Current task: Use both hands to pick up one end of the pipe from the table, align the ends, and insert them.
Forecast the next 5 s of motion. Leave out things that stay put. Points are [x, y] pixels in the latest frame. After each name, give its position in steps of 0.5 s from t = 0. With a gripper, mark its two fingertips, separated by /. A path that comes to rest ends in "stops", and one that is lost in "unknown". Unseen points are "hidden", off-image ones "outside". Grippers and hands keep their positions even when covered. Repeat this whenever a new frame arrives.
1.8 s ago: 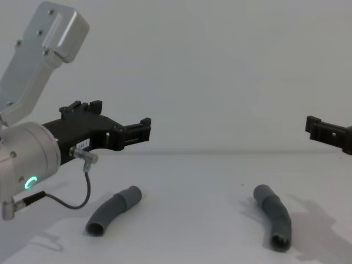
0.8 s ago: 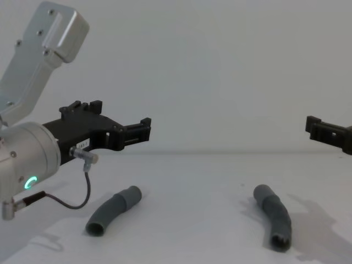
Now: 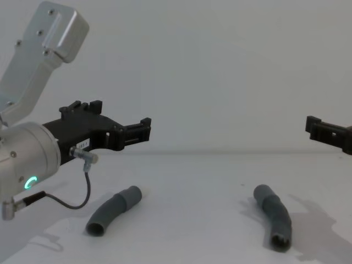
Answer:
robot's left gripper: [102, 105]/[147, 123] [102, 105]/[147, 123] [102, 105]/[148, 123] [102, 105]/[147, 123] [98, 105]/[145, 123] [95, 113]/[143, 127] [99, 124]/[145, 138] [103, 138]/[148, 151] [95, 155]/[139, 165] [92, 169]/[136, 178] [93, 182]/[137, 192]

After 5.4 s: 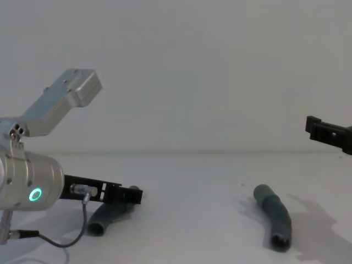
gray hose with white connector: [115, 207] [115, 207] [115, 207] [115, 207] [115, 207] [113, 207] [112, 207] [115, 202] [125, 183] [140, 164] [157, 149]
robot's left gripper: [94, 186]/[138, 196] [97, 190]/[141, 201] [98, 194]/[141, 204] [97, 194]/[141, 205] [98, 195]/[139, 204] [108, 197]/[130, 202] [111, 198]/[126, 201] [112, 195]/[127, 199] [127, 176]/[141, 179] [146, 158]/[158, 161] [167, 143]/[176, 148]

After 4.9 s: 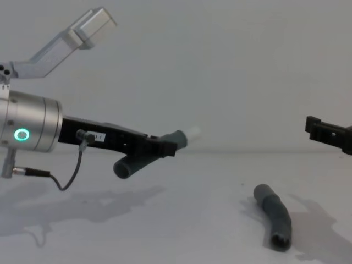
gray hose with white connector: [155, 151] [169, 143] [173, 141] [178, 140] stops
gray hose with open cuff: [277, 216] [277, 216] [277, 216] [277, 216] [277, 216] [277, 216] [277, 216] [277, 216] [277, 216] [268, 216] [276, 214]
robot's left gripper: [163, 145]/[173, 149] [180, 136]/[187, 143] [190, 133]/[194, 143] [193, 132]/[195, 144] stops
robot's right gripper: [309, 121]/outside [301, 134]/[350, 127] [282, 149]/[329, 141] [269, 155]/[315, 147] [258, 169]/[303, 161] [252, 179]/[297, 170] [251, 194]/[295, 183] [248, 203]/[292, 192] [245, 201]/[286, 190] [254, 197]/[275, 191] [262, 194]/[268, 192]

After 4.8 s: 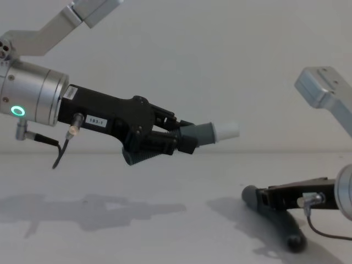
gray hose with open cuff: [276, 216] [277, 212] [277, 215] [277, 215] [277, 215] [277, 215] [275, 215] [274, 216] [277, 203] [296, 164] [319, 145]
robot's right gripper: [260, 195]/[270, 192] [255, 196]/[273, 192] [244, 199]/[283, 189] [241, 201]/[285, 189] [240, 206]/[284, 194] [242, 207]/[282, 196] [252, 205]/[272, 199] [258, 204]/[268, 201] [259, 192]/[269, 189] [274, 155]/[282, 150] [302, 135]/[308, 126]

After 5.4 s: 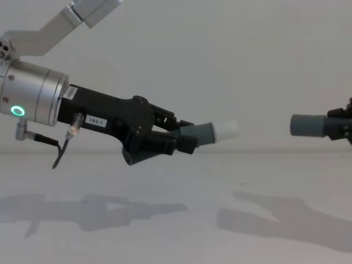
gray hose with open cuff: [337, 130] [344, 128] [338, 126] [318, 117] [305, 113] [293, 109] [284, 112] [278, 112] [273, 113] [270, 114] [269, 114]
robot's right gripper: [327, 129]/[329, 118] [341, 130]/[338, 118] [337, 133]/[330, 119] [315, 124]/[308, 110] [296, 114]/[290, 101] [286, 116]/[280, 102] [277, 118]/[271, 105] [270, 117]/[264, 104] [262, 116]/[256, 103] [260, 116]/[254, 104] [259, 117]/[254, 104]

